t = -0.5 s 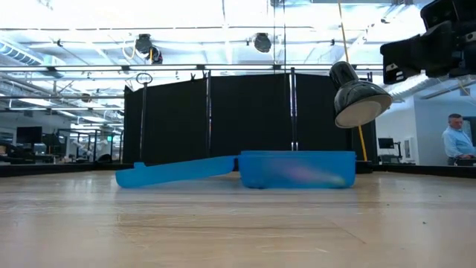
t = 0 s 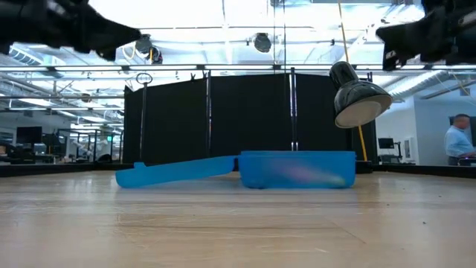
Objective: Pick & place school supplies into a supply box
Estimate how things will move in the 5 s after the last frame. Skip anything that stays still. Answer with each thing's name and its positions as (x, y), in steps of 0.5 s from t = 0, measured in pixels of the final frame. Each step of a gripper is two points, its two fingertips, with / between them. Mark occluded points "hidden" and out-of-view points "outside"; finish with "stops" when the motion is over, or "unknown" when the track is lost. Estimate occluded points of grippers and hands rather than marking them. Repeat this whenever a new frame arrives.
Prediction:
robot's left gripper: (142, 31)/(142, 31) (123, 52)/(123, 52) (110, 74)/(110, 74) (106, 54)/(106, 54) (102, 34)/(102, 34) (103, 61)/(103, 61) (105, 72)/(105, 72) (109, 74)/(109, 74) stops
robot's right gripper: (378, 28)/(378, 28) (371, 48)/(371, 48) (371, 61)/(371, 61) (370, 72)/(370, 72) (373, 58)/(373, 58) (373, 77)/(373, 77) (372, 74)/(372, 74) (371, 62)/(371, 62) stops

